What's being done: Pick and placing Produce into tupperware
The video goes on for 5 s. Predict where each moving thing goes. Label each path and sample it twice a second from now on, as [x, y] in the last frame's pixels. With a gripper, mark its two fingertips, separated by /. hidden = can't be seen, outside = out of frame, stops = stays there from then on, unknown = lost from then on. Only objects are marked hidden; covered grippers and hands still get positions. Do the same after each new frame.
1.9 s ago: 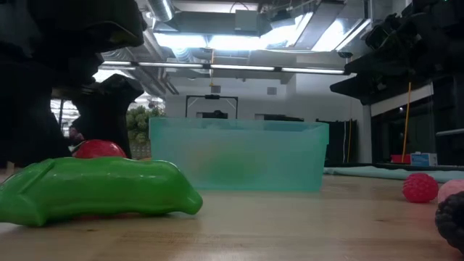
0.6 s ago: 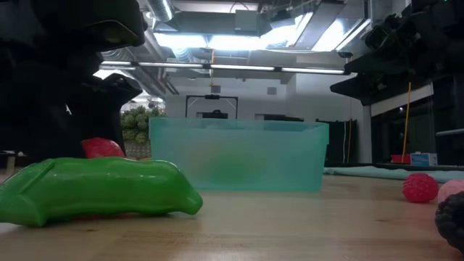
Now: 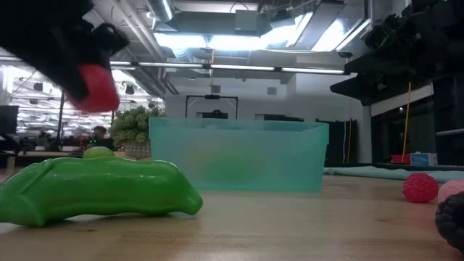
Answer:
red toy fruit: [92, 87] [88, 70] [110, 58] [129, 59] [149, 67] [162, 78] [193, 77] [207, 83] [197, 80] [196, 73] [200, 67]
robot's left gripper: [114, 101]/[92, 99] [107, 80]/[90, 73] [126, 56]/[109, 45] [144, 67]/[130, 57] [159, 73]/[153, 66] [171, 84]/[166, 77] [204, 80]/[202, 75] [214, 91]/[212, 86] [202, 89]/[197, 83] [201, 79]/[196, 72] [205, 70]/[199, 62]
robot's right gripper: [345, 69]/[332, 90] [345, 70]/[332, 90] [343, 63]/[330, 83] [342, 58]/[329, 80] [339, 61]/[328, 82] stops

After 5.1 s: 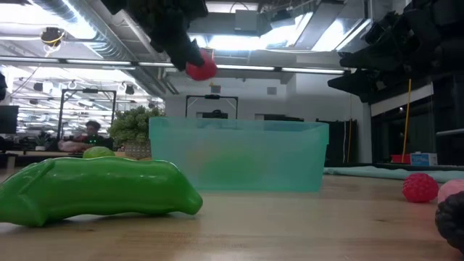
red toy fruit: [201, 66] [211, 104] [227, 136] [236, 158] [231, 167] stops
robot's left gripper: [207, 75]/[202, 66] [218, 120]/[212, 113] [229, 142]/[222, 135] [237, 161]/[230, 155] [234, 153]/[225, 145] [217, 96]/[209, 87] [176, 69]/[164, 58] [160, 63]/[148, 53] [143, 59]/[125, 47] stops
robot's right gripper: [340, 64]/[329, 84] [341, 70]/[330, 89] [341, 70]/[330, 89] [342, 71]/[330, 91] [342, 72]/[331, 91] [343, 77]/[332, 96] [340, 97]/[333, 114] [324, 65]/[318, 81] [319, 111]/[321, 117] [313, 152]/[320, 151] [300, 163]/[307, 159]

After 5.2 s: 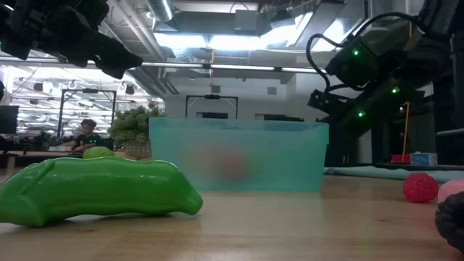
yellow toy produce: hidden hidden hidden hidden hidden hidden [306, 97] [316, 77] [319, 71] [328, 54] [317, 46]
robot's right gripper: [297, 168]/[304, 163] [281, 178]/[290, 172] [281, 177]/[289, 171] [285, 177]/[289, 174] [294, 175]/[294, 175] [296, 149]/[296, 149] [308, 99]/[308, 99] [319, 79]/[319, 79] [319, 80]/[319, 80] [334, 48]/[334, 48] [326, 48]/[326, 48]

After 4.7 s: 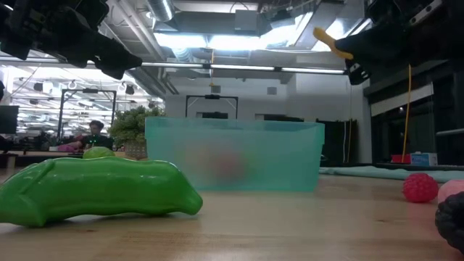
red toy fruit: [228, 167] [228, 167] [228, 167] [228, 167] [228, 167] [228, 167] [228, 167] [237, 166] [258, 167] stops
yellow toy produce: [333, 44] [306, 46] [259, 47] [245, 58] [244, 58] [236, 91] [227, 125] [218, 150] [215, 158] [211, 168] [210, 168]
robot's right gripper: [334, 47]/[334, 47] [305, 50]/[305, 50] [253, 47]/[253, 47] [246, 65]/[246, 65] [251, 55]/[251, 55] [248, 86]/[248, 86] [226, 126]/[226, 126] [217, 151]/[217, 151] [215, 151]/[214, 153] [203, 133]/[203, 138] [208, 98]/[207, 105]

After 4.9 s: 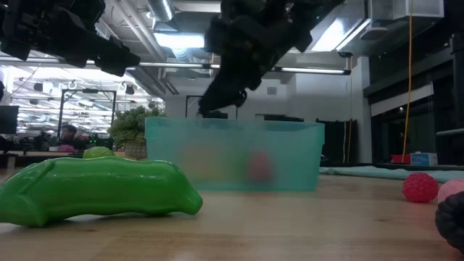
robot's left gripper: [139, 61]/[118, 51] [138, 59]/[117, 49] [139, 60]/[119, 49] [139, 60]/[119, 49] [139, 60]/[119, 49] [137, 65]/[117, 54] [136, 69]/[115, 58] stops
robot's right gripper: [201, 106]/[201, 113] [248, 61]/[244, 69] [302, 44]/[295, 52] [356, 65]/[344, 74] [400, 57]/[381, 69] [395, 76]/[373, 88] [406, 88]/[379, 99] [417, 98]/[389, 107] [437, 95]/[381, 114] [439, 124]/[385, 137] [455, 198]/[395, 191]

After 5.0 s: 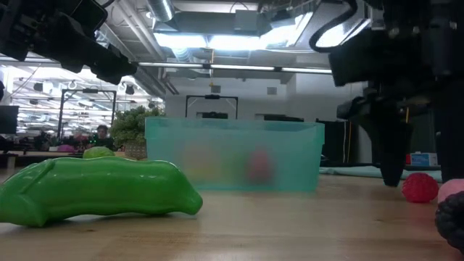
red toy raspberry: [420, 188] [420, 188] [408, 187] [402, 186] [387, 168] [354, 111] [341, 50] [336, 34] [326, 41] [317, 49] [288, 54]
robot's right gripper: [455, 198]/[395, 191] [450, 215]/[393, 203] [431, 213]/[400, 206] [423, 211]/[404, 208] [415, 205]/[398, 204] [347, 101]/[338, 106] [342, 55]/[336, 62] [342, 21]/[335, 28] [336, 34]/[330, 40] [315, 48]/[312, 53] [282, 58]/[280, 63]

